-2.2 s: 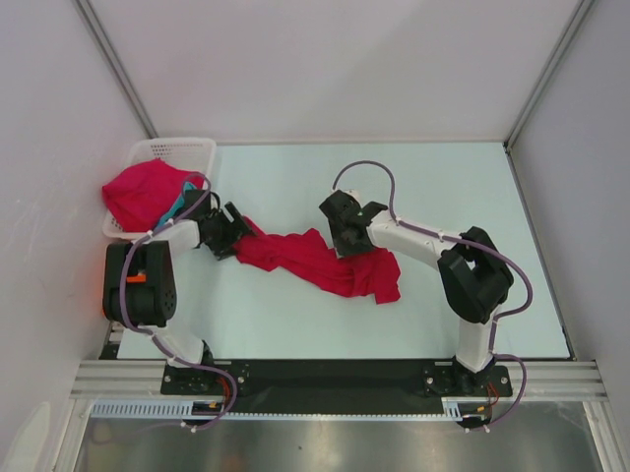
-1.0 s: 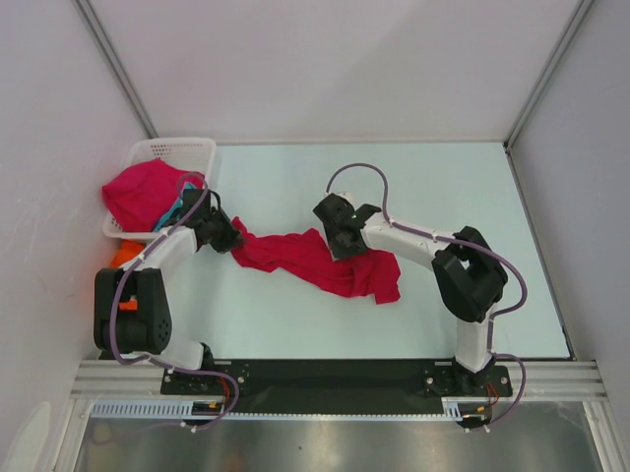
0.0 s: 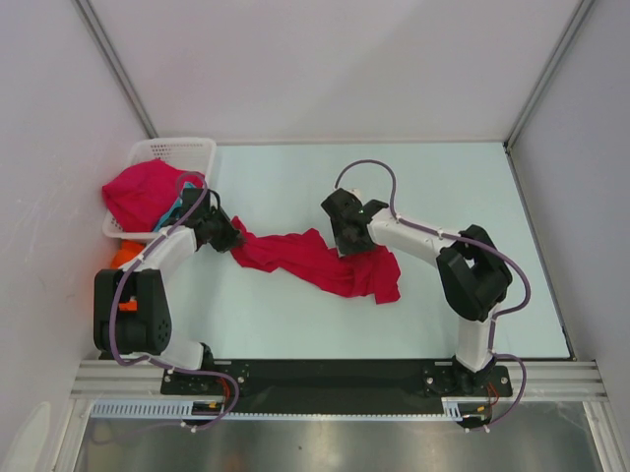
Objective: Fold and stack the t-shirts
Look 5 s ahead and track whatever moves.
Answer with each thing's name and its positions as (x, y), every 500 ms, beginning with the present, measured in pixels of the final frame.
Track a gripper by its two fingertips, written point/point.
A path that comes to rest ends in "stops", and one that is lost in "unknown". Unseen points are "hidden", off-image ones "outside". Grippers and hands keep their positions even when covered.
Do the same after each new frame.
red t-shirt: (326, 263) (326, 263) (325, 263) (316, 244) (318, 216) (322, 212) (309, 222) (306, 233) (317, 240) (319, 246) (319, 247)
robot's left gripper: (245, 241)/(245, 241) (245, 240)/(245, 240) (246, 241)/(246, 241) (242, 228)/(242, 228) (213, 161)/(213, 161) (204, 155)/(204, 155) (163, 131)/(163, 131) (202, 145)/(202, 145) (237, 164)/(237, 164) (225, 172)/(244, 149) (245, 232)/(270, 216)
robot's right gripper: (347, 253)/(362, 249) (342, 264)/(357, 260) (358, 263)/(358, 263) (369, 236)/(369, 236) (434, 163)/(434, 163) (466, 161)/(466, 161) (484, 159)/(484, 159) (452, 165)/(452, 165) (409, 189)/(409, 189) (400, 176)/(420, 176) (398, 244)/(418, 243)

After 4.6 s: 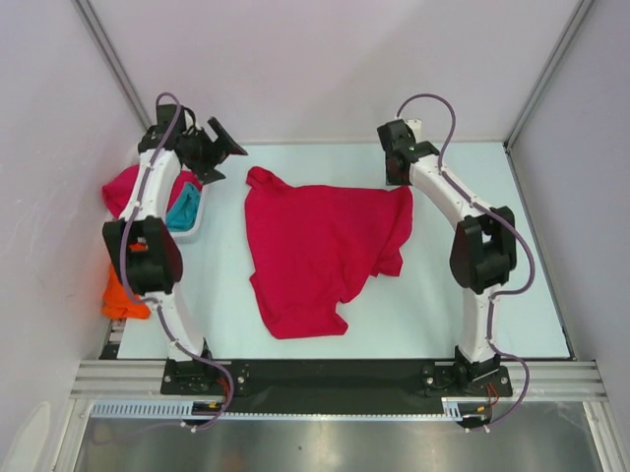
red t-shirt: (319, 247) (319, 247) (319, 247) (319, 247) (319, 247) (319, 246) (321, 242) (329, 230) (332, 225) (327, 222) (327, 222)
robot's left gripper: (226, 175)/(246, 154) (247, 244)/(273, 229) (253, 289)/(280, 275) (258, 303)/(284, 290) (265, 336)/(293, 324) (286, 329)/(309, 317) (297, 308)/(298, 307) (253, 263)/(254, 263) (249, 245)/(249, 245) (238, 236)/(253, 220) (239, 250)/(257, 232)
robot's right gripper: (402, 182)/(421, 181) (398, 253)/(418, 252) (392, 264)/(411, 263) (387, 267)/(404, 266) (386, 267)/(402, 266) (389, 266)/(397, 266) (397, 260)/(397, 260) (441, 234)/(441, 234) (447, 218)/(447, 218) (413, 203)/(426, 203) (402, 237)/(417, 236)

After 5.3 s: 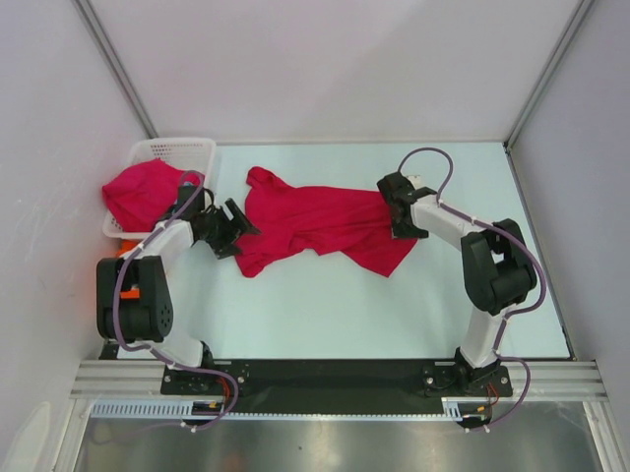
red t-shirt: (327, 222) (327, 222) (327, 222) (325, 221) (323, 208) (321, 188) (318, 220) (323, 240) stops
robot's left gripper: (242, 250)/(260, 233) (244, 252)/(261, 235) (248, 246)/(256, 239) (251, 234)/(251, 234) (229, 170)/(229, 170) (207, 142)/(207, 142) (218, 199)/(218, 199) (220, 203)/(220, 203) stops
robot's right gripper: (406, 237)/(421, 236) (404, 237)/(418, 236) (408, 239)/(408, 239) (419, 221)/(419, 221) (452, 198)/(452, 198) (466, 169)/(466, 169) (431, 253)/(445, 254) (415, 260)/(434, 262) (396, 299)/(412, 301) (387, 301)/(402, 302) (394, 300)/(394, 300)

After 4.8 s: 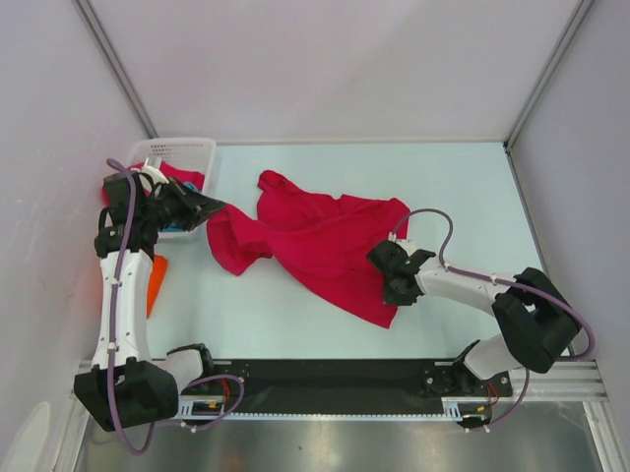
red t-shirt: (323, 241) (321, 238) (308, 219) (322, 214) (319, 138) (331, 140) (331, 200) (330, 210) (329, 220) (328, 225) (328, 225)
robot's left gripper: (223, 203)/(223, 203) (223, 202)/(223, 202) (199, 172)/(199, 172) (172, 122)/(172, 122) (194, 67)/(194, 67) (195, 65)/(195, 65) (245, 207)/(245, 207) (245, 237)/(245, 236) (235, 233)/(235, 231) (236, 237)/(239, 230) (237, 251)/(242, 239)
robot's right gripper: (391, 302)/(397, 302) (400, 280)/(400, 280) (452, 222)/(452, 222) (489, 167)/(489, 167) (463, 103)/(463, 103) (463, 162)/(463, 162) (418, 245)/(418, 245) (414, 265)/(415, 265) (414, 266)/(425, 268) (409, 208)/(425, 213) (407, 183)/(421, 189)

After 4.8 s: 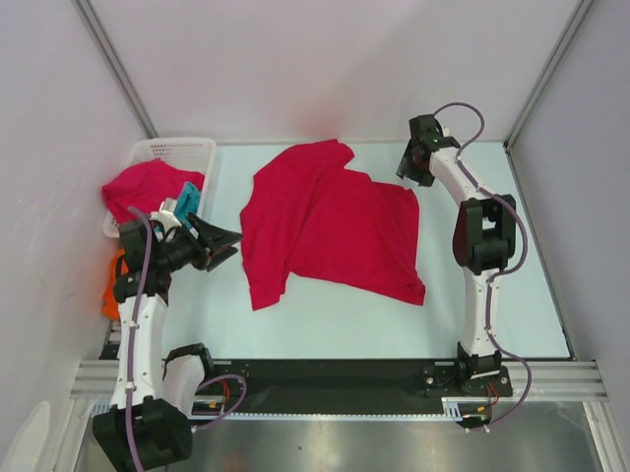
red t-shirt: (328, 225) (328, 225) (328, 225) (334, 222) (348, 213) stops
robot's left gripper: (236, 248)/(241, 235) (237, 253)/(243, 240) (237, 254)/(243, 241) (236, 256)/(243, 243) (235, 256)/(242, 244) (235, 258)/(242, 245) (251, 281)/(257, 268) (281, 296)/(294, 278) (290, 294)/(304, 276) (297, 291)/(306, 278) (306, 289)/(306, 289)
robot's right gripper: (405, 178)/(421, 184) (408, 187)/(423, 192) (410, 197)/(410, 197) (424, 186)/(424, 186) (457, 136)/(457, 136) (452, 159)/(472, 164) (423, 190)/(445, 195) (404, 236)/(426, 241) (405, 230)/(428, 236) (416, 221)/(440, 228) (418, 220)/(442, 227)

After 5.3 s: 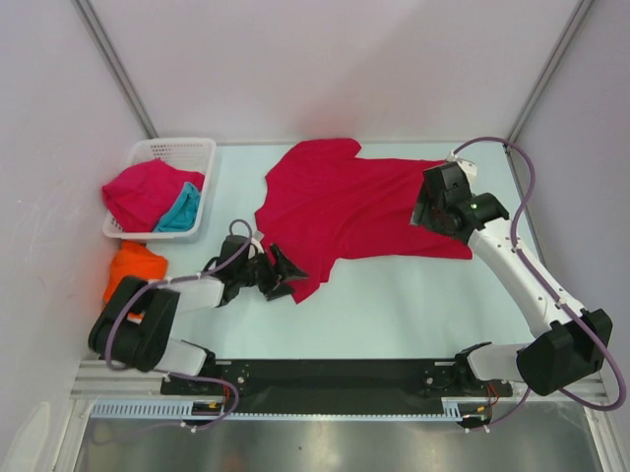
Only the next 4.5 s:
robot's left gripper: (295, 289)/(307, 275) (288, 300)/(302, 286) (312, 297)/(317, 290) (299, 294)/(299, 294) (264, 281)/(264, 281) (255, 287)/(255, 287) (257, 287)/(257, 287) stops
robot's right gripper: (420, 219)/(444, 227) (421, 219)/(446, 226) (423, 217)/(447, 224) (422, 218)/(446, 225) (416, 239)/(442, 247) (429, 242)/(454, 251) (459, 236)/(482, 248) (456, 227)/(475, 236) (466, 237)/(466, 237) (474, 252)/(474, 252)

